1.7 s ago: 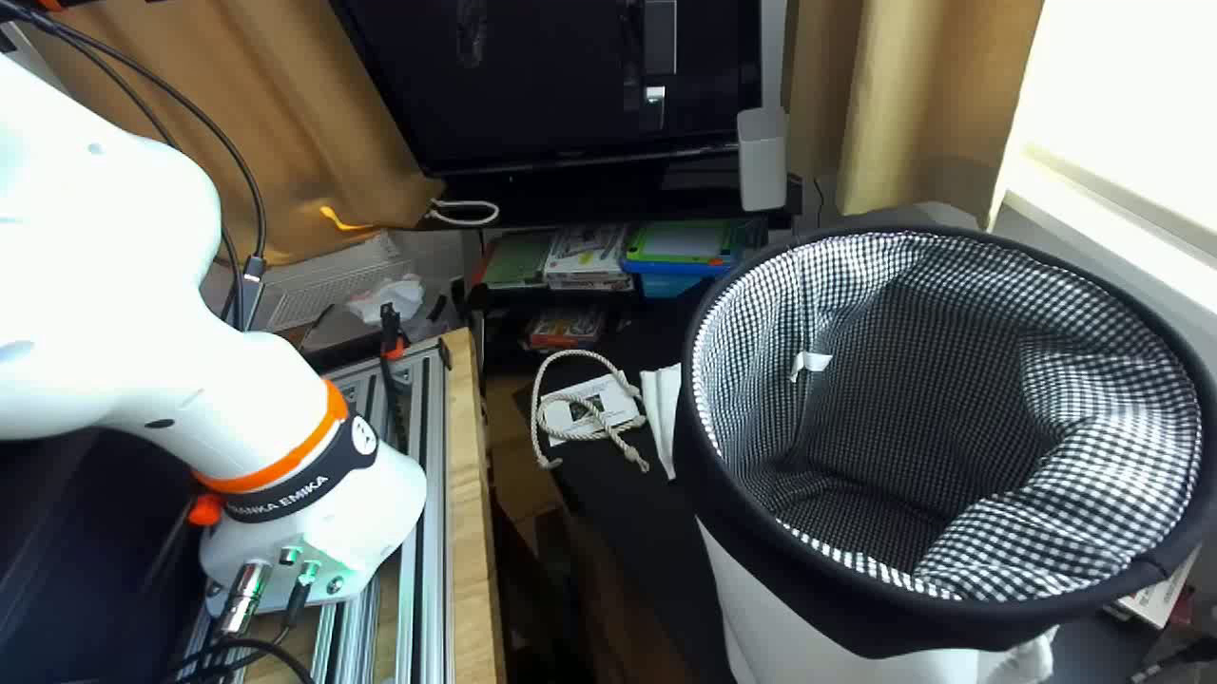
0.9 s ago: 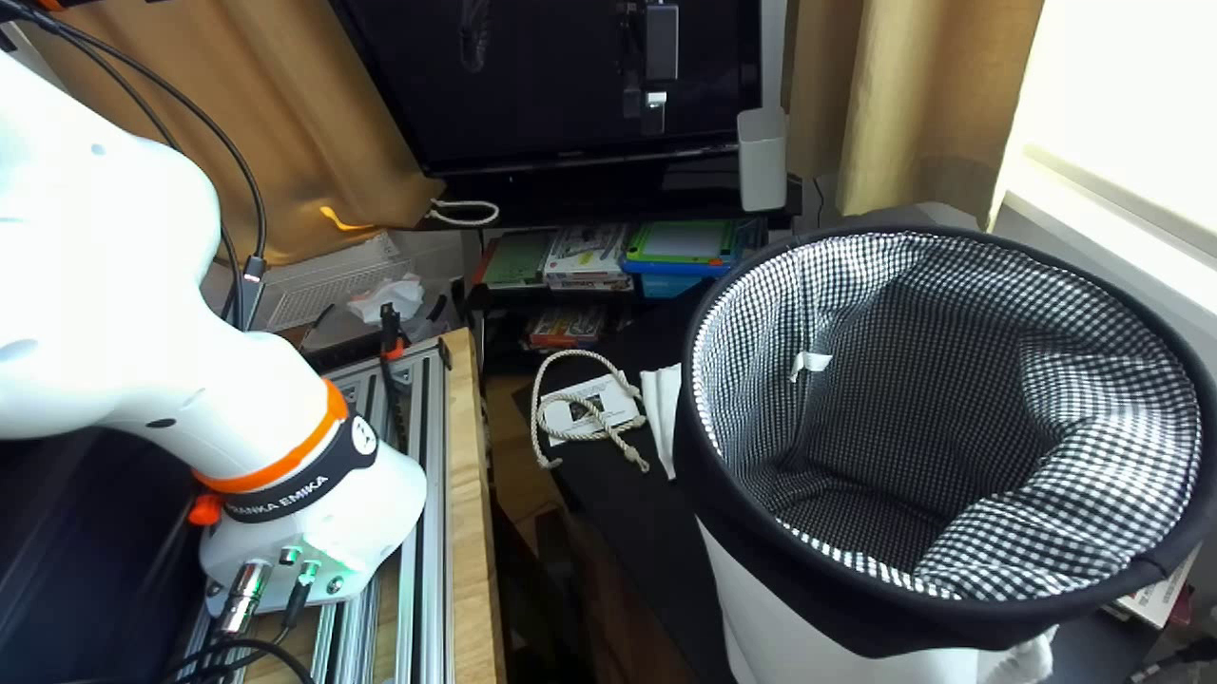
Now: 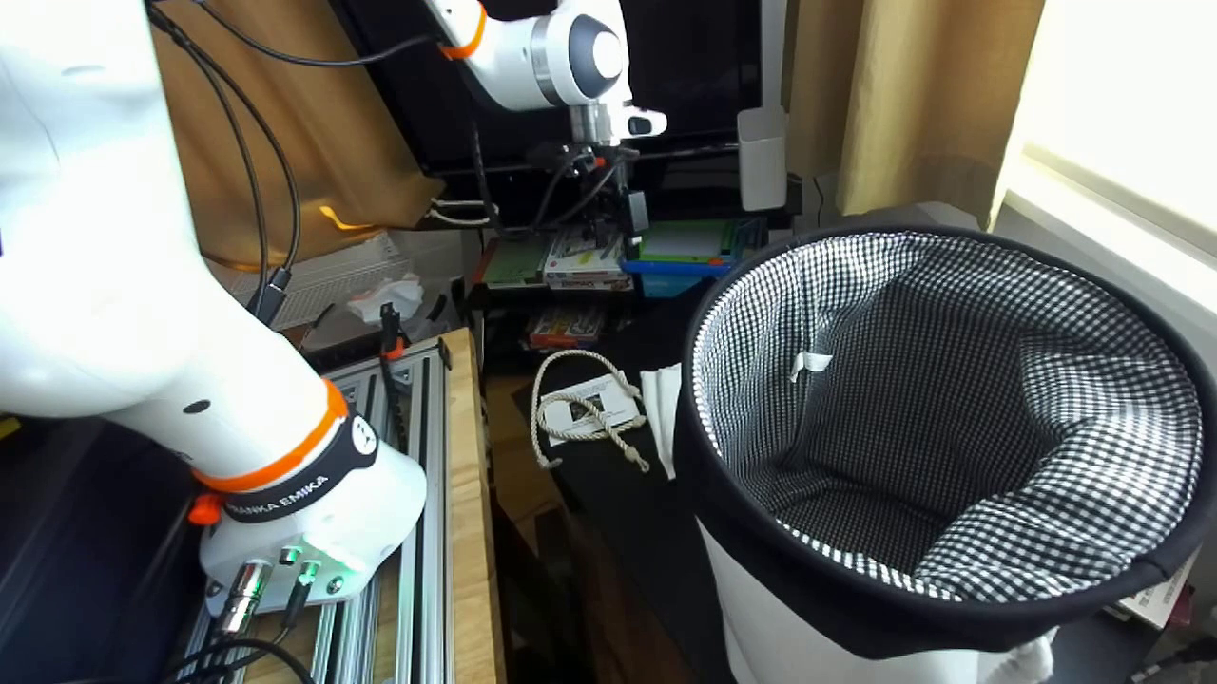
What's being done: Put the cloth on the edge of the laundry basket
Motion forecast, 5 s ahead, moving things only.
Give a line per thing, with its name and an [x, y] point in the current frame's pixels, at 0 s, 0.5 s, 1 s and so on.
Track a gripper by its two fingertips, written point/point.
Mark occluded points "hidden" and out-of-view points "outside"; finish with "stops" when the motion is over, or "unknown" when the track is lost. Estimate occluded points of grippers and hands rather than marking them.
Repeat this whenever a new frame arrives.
gripper: [635, 258]/[606, 247] [641, 264]/[612, 252] [649, 299]/[621, 286] [655, 335]/[627, 321] [660, 344]/[631, 330] [662, 363]/[633, 353] [666, 373]/[635, 367] [668, 380]/[647, 377] [668, 380]/[664, 379] [677, 379]/[661, 379] [668, 385]/[666, 385]

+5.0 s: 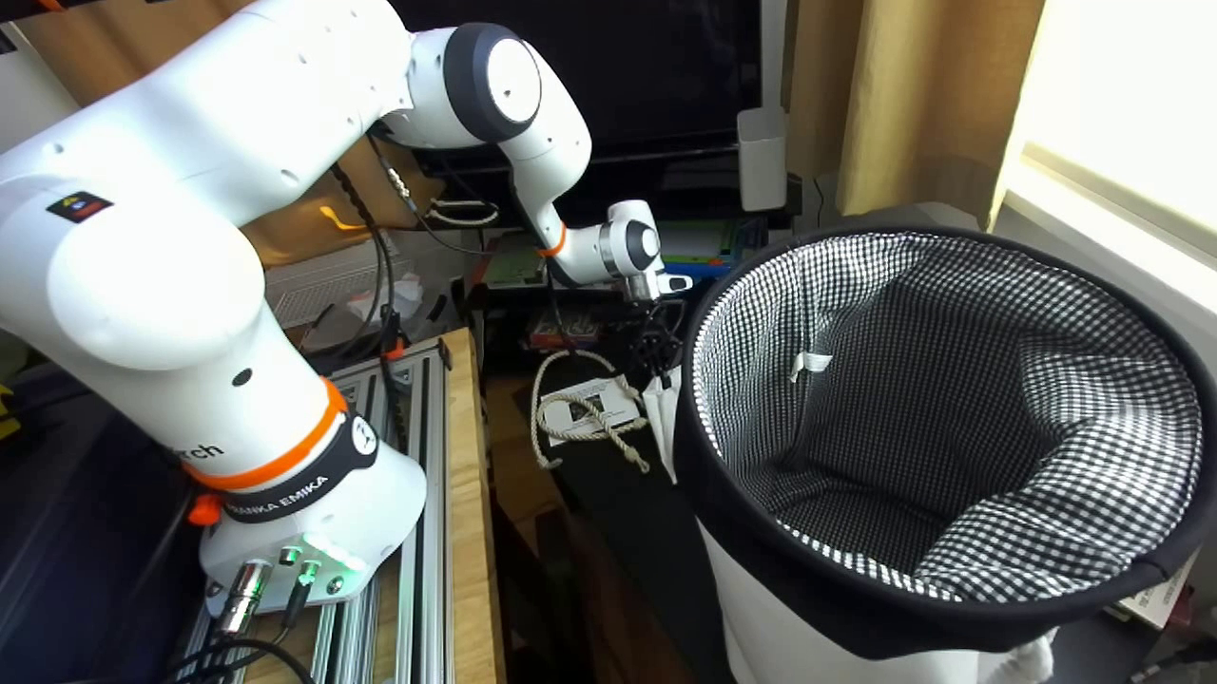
white cloth: [688, 418] [690, 402] [697, 382] [705, 362] [717, 322] [699, 274] [681, 243] [683, 228] [691, 209] [742, 166] [788, 132]
gripper: [668, 385]/[666, 385] [678, 350]/[676, 351] [717, 303]/[715, 304] [718, 296]/[716, 297] [735, 245]/[733, 247] [711, 187]/[709, 189] [665, 137]/[664, 139] [670, 123]/[669, 126] [668, 78]/[667, 82] outside outside

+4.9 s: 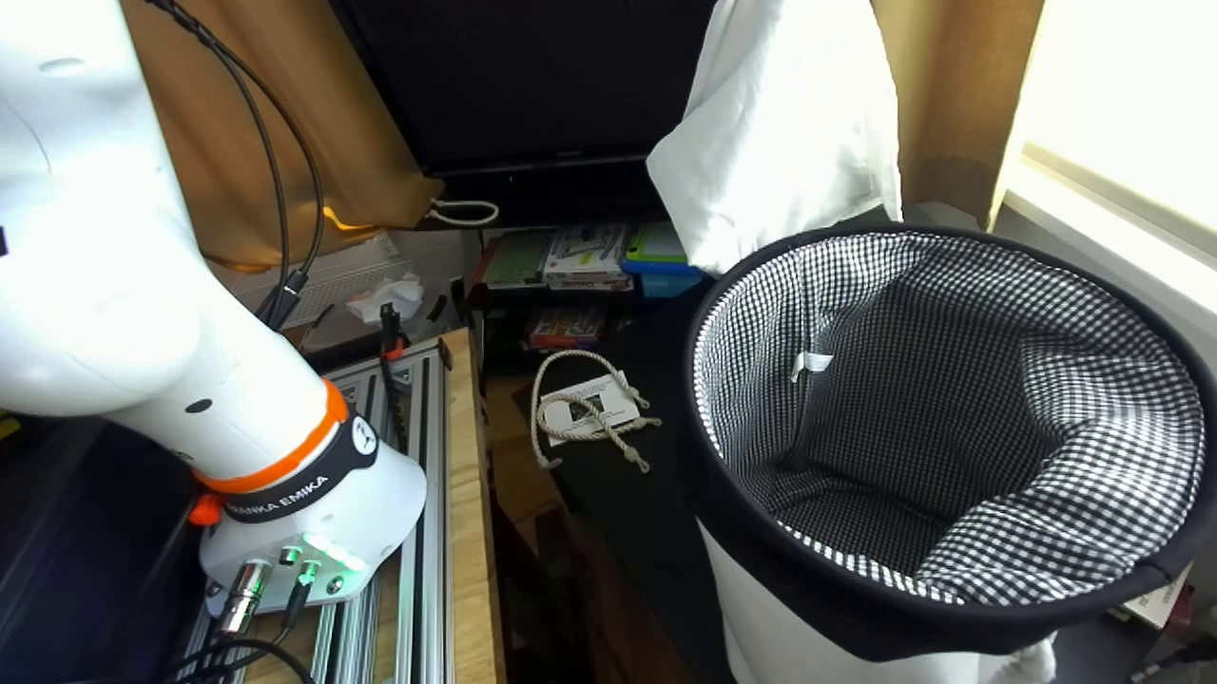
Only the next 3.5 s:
white cloth: [785, 129] [808, 152] [830, 176] [838, 222] [842, 256] [837, 283] [812, 319] [810, 315]
gripper: outside outside outside [916, 137]/[911, 142] [953, 232]/[947, 235] [998, 267]/[960, 282] [998, 229]/[905, 261] [921, 121]/[846, 144]

